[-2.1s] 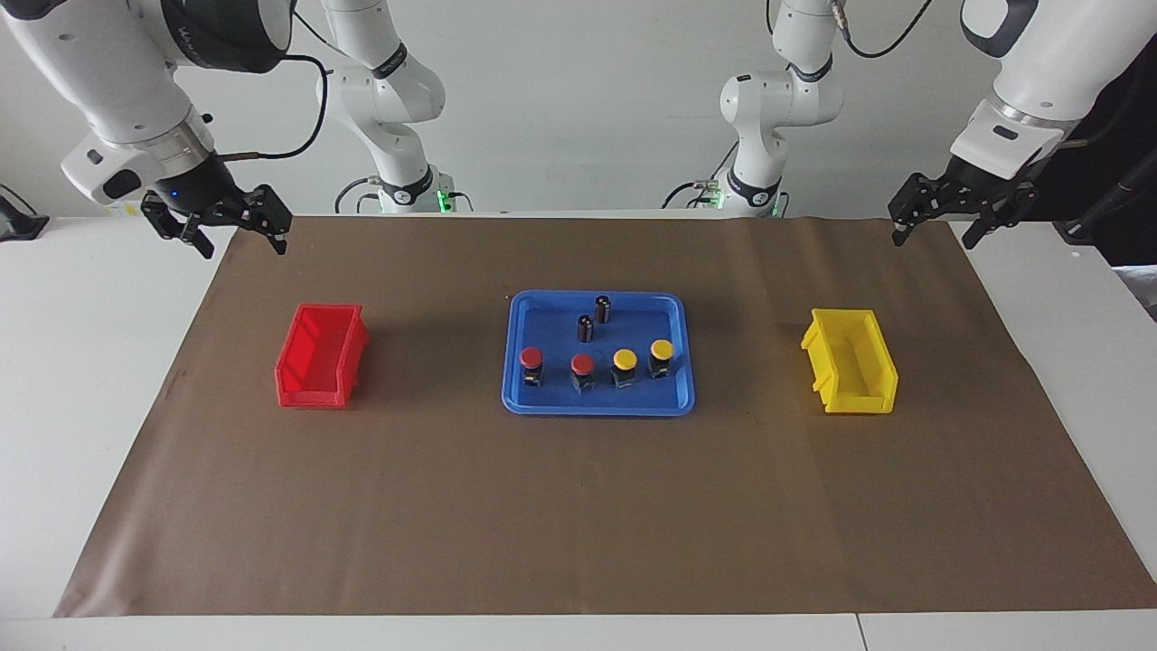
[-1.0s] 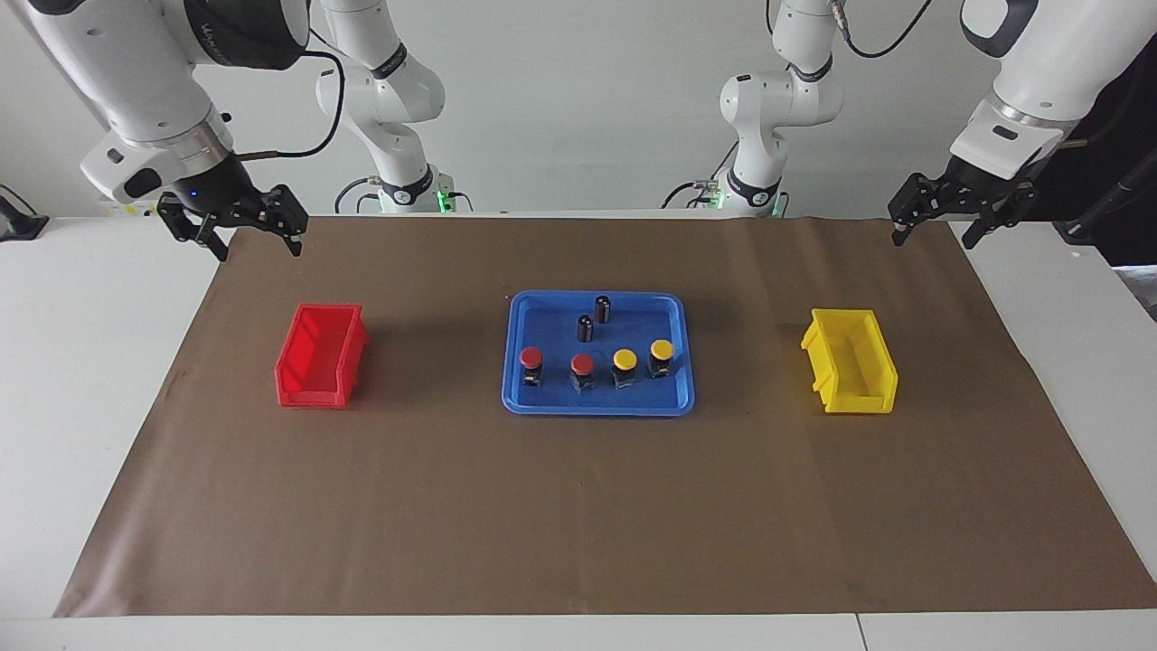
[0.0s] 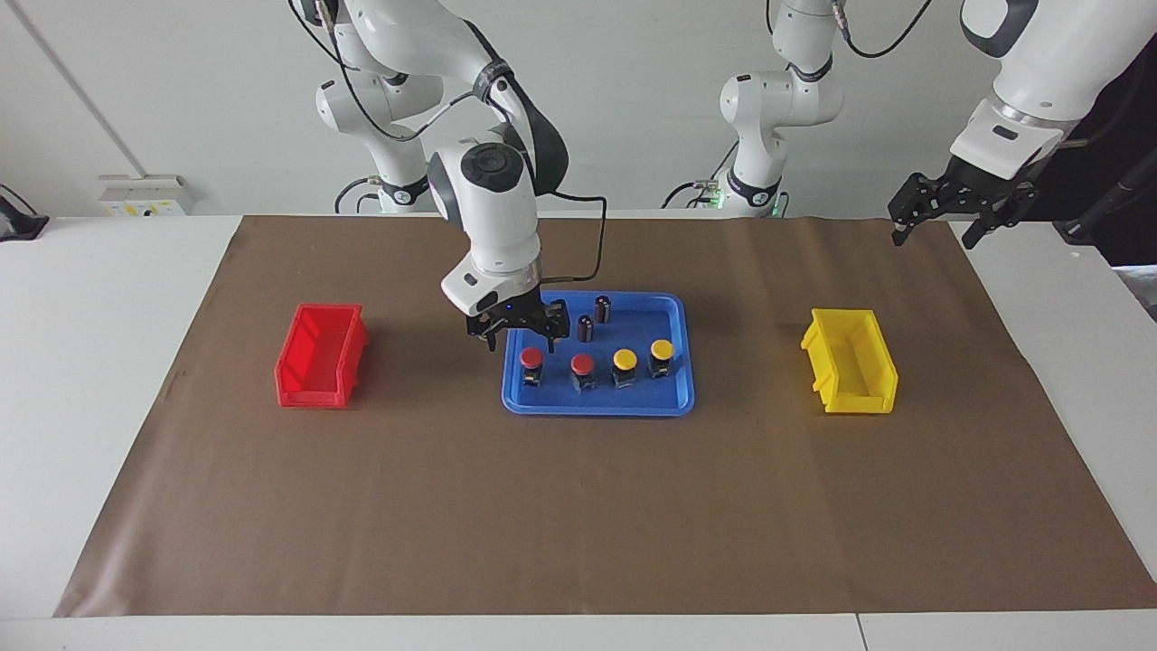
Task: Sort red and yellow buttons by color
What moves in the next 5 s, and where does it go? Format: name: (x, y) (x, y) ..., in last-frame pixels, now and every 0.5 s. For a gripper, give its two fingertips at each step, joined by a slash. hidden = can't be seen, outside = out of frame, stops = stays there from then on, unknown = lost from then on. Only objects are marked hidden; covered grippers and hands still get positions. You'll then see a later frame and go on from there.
red push button: (532, 365) (532, 365) (532, 365) (523, 362) (445, 347) (313, 334) (316, 335) (324, 332) stops
yellow push button: (660, 358) (660, 358) (660, 358) (660, 358) (660, 358) (660, 358) (660, 358) (666, 352) (714, 336) (826, 331) (861, 333)
robot's left gripper: (902, 240)/(968, 242) (902, 240)/(968, 242) (900, 241)/(965, 243) (829, 284)/(888, 278) (682, 330)/(730, 324) (649, 351)/(687, 346) (649, 353)/(685, 348) (650, 354)/(670, 351) (692, 328)/(714, 323) (844, 323)/(868, 321) (861, 325)/(884, 323)
robot's right gripper: (496, 349)/(550, 351) (508, 359)/(553, 361) (513, 368)/(551, 370) (525, 365)/(549, 365) (437, 343)/(462, 342) (296, 333)/(320, 329) (306, 337)/(329, 332) (314, 330)/(336, 325) (313, 331)/(335, 326) (300, 330)/(342, 320) (286, 317)/(344, 304)

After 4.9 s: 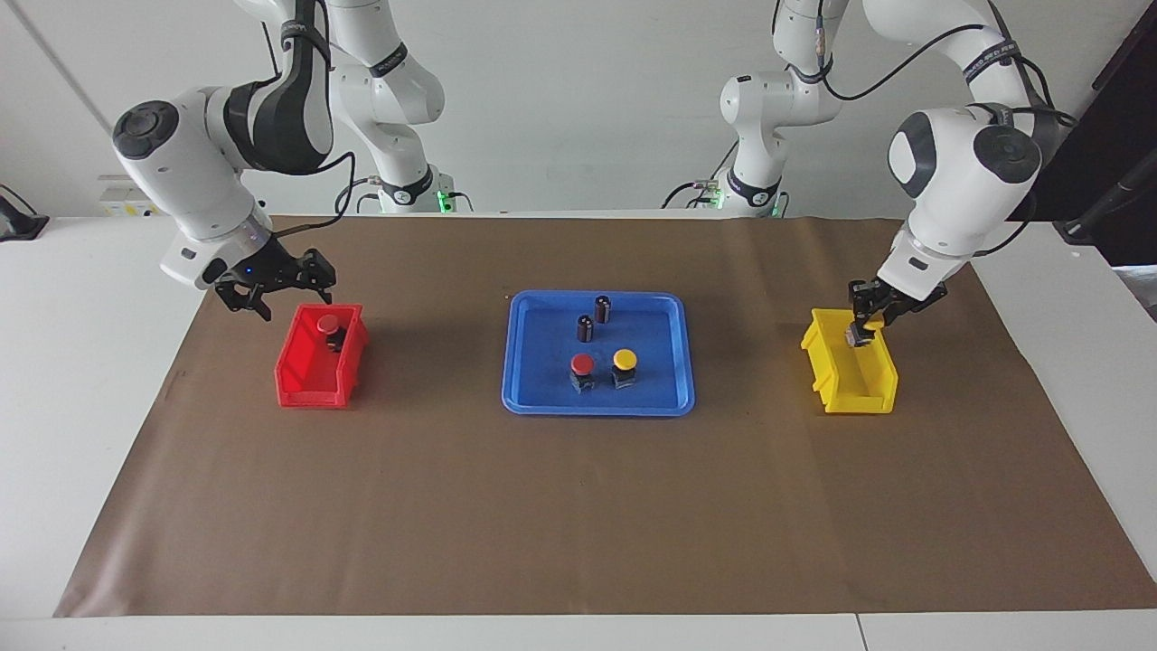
red push button: (582, 373) (582, 373) (582, 373) (582, 373) (582, 373) (582, 373) (559, 366) (374, 341) (316, 344) (310, 355) (317, 362)
yellow push button: (864, 331) (849, 341) stops
robot's left gripper: (863, 323)/(886, 321) (847, 333)/(868, 332) (839, 339)/(860, 338) (843, 340)/(880, 338) (885, 303)/(946, 301) (900, 253)/(968, 256) (894, 265)/(959, 268) (737, 322)/(791, 319) (623, 352)/(668, 343) (614, 362)/(654, 354) (613, 368)/(649, 360)
robot's right gripper: (271, 316)/(327, 302) (497, 324)/(555, 321) (563, 368)/(611, 369) (560, 370)/(601, 371) (561, 369)/(597, 370) (568, 370)/(599, 370) (560, 365)/(583, 365) (340, 331)/(366, 327) (293, 346)/(318, 340) (293, 356)/(317, 350) (304, 364)/(327, 359)

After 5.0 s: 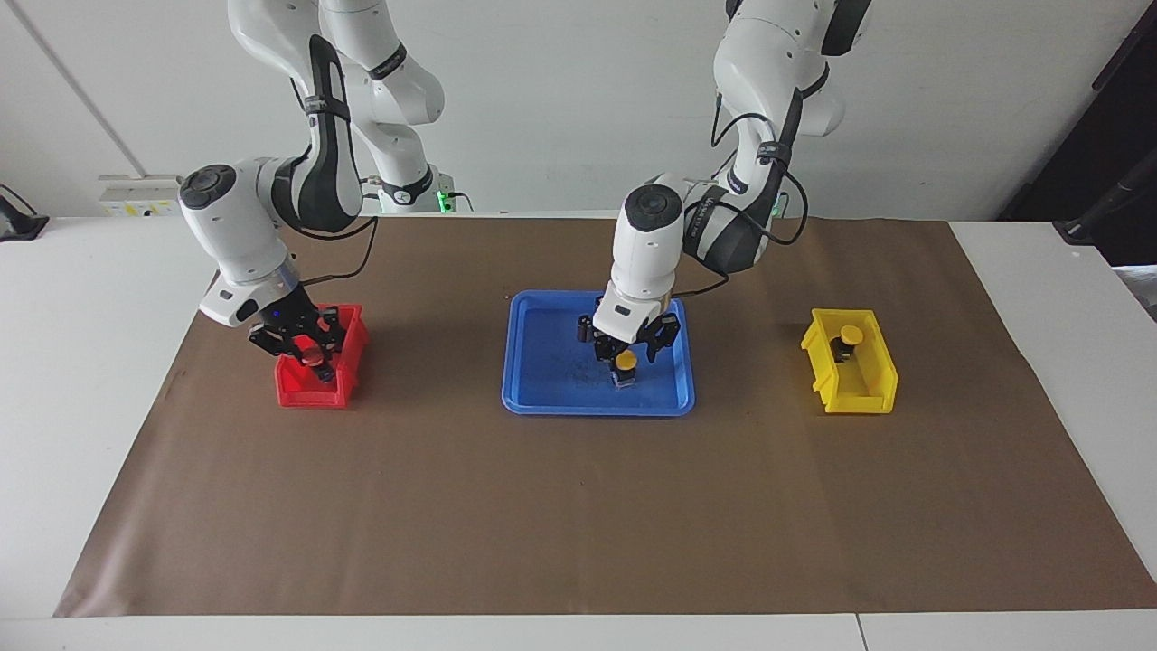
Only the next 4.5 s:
yellow push button: (624, 367) (625, 367) (638, 363) (694, 357) (775, 359) (857, 361) (864, 366) (858, 369) stops
robot's left gripper: (612, 368)/(649, 360) (617, 369)/(638, 365) (620, 366)/(641, 361) (720, 349)/(743, 346) (848, 355)/(873, 354) (870, 358)/(894, 359) (867, 365)/(890, 366) (856, 371)/(879, 373) (848, 372)/(882, 374) (875, 346)/(934, 348)
robot's right gripper: (304, 364)/(327, 359) (274, 355)/(326, 343) (218, 271)/(283, 256) (212, 252)/(277, 245) stops

